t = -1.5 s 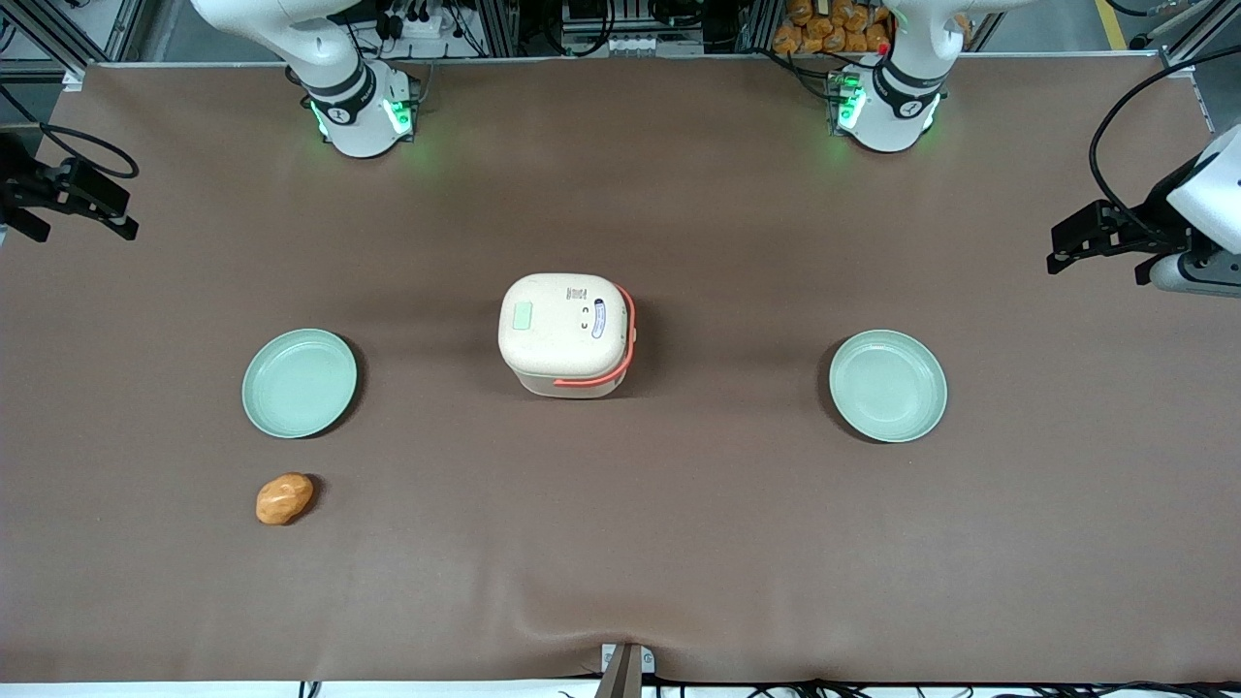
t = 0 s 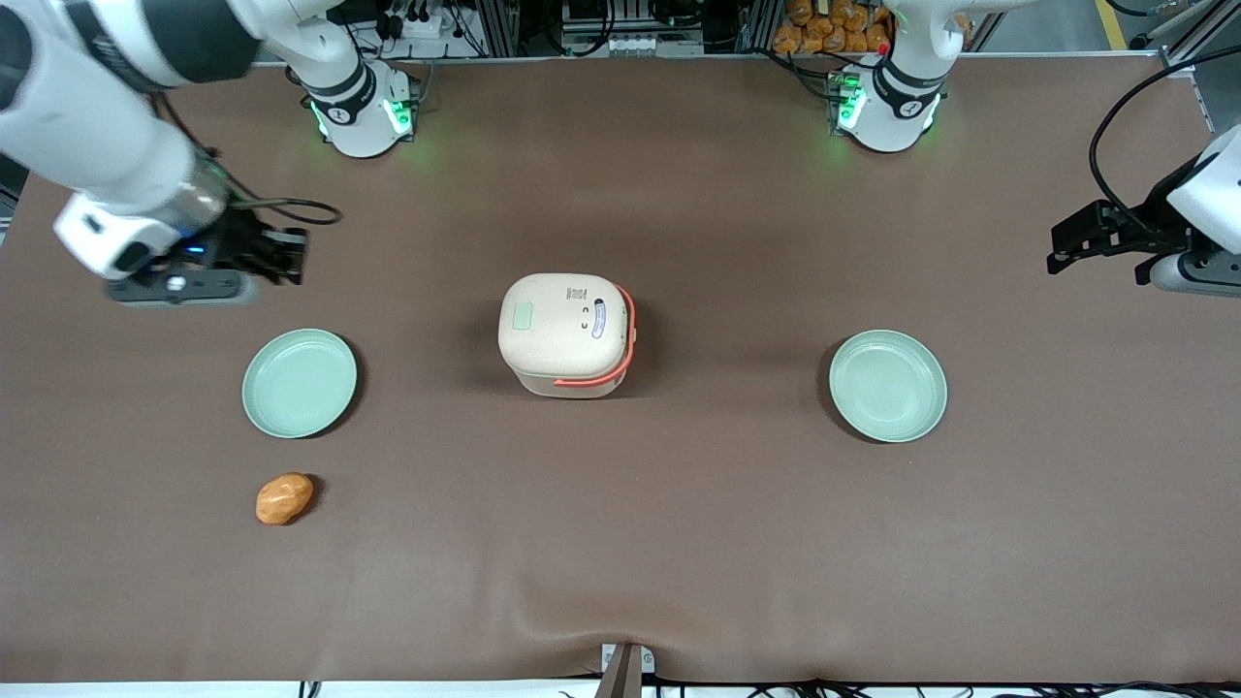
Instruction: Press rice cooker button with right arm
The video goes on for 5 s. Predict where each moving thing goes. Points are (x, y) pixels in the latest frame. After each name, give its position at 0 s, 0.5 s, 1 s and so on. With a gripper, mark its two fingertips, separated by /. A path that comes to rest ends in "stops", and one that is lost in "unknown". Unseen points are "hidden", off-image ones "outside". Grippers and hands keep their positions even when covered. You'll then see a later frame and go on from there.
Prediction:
gripper: (278, 279)/(300, 277) (388, 292)/(388, 292) (457, 300)/(457, 300) (492, 313)/(492, 313) (509, 326)/(509, 326) (512, 324)/(513, 324) (516, 319)/(517, 319) (519, 317)/(519, 317) (522, 319)/(522, 319) (516, 311)/(517, 311) (397, 271)/(421, 272)

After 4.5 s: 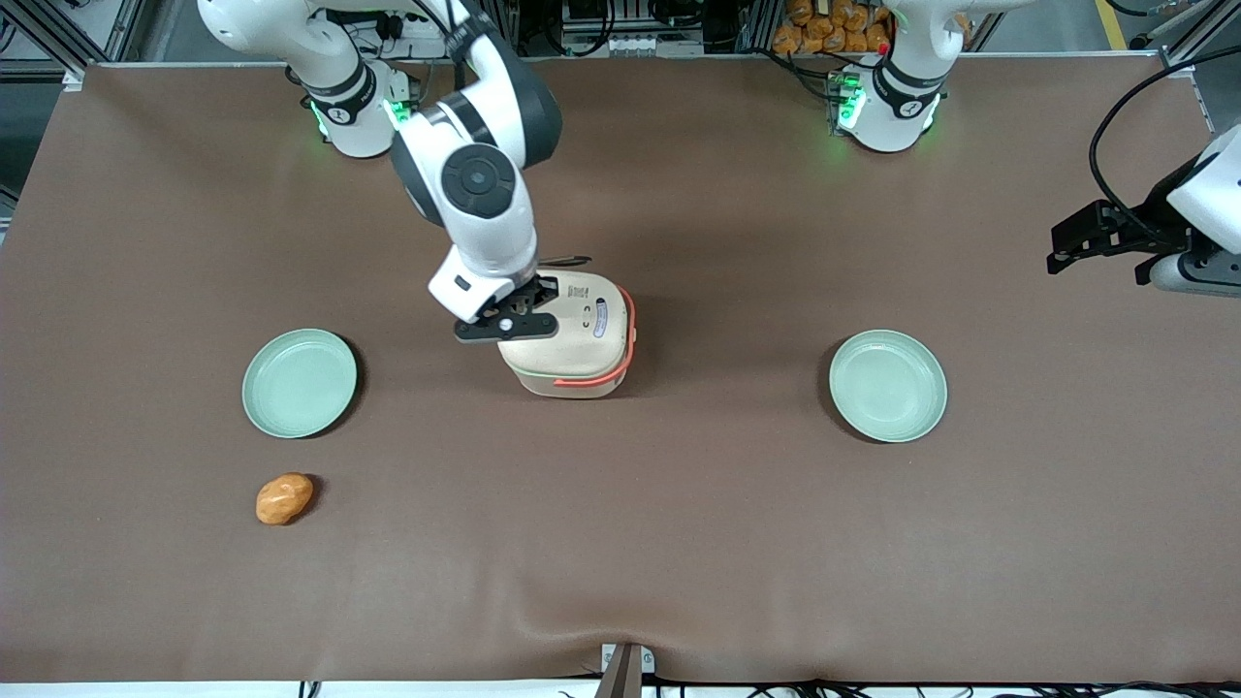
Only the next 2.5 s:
gripper: (517, 312)/(518, 312) (404, 271)/(426, 272) (185, 263)/(256, 278) (56, 249)/(135, 257) stops

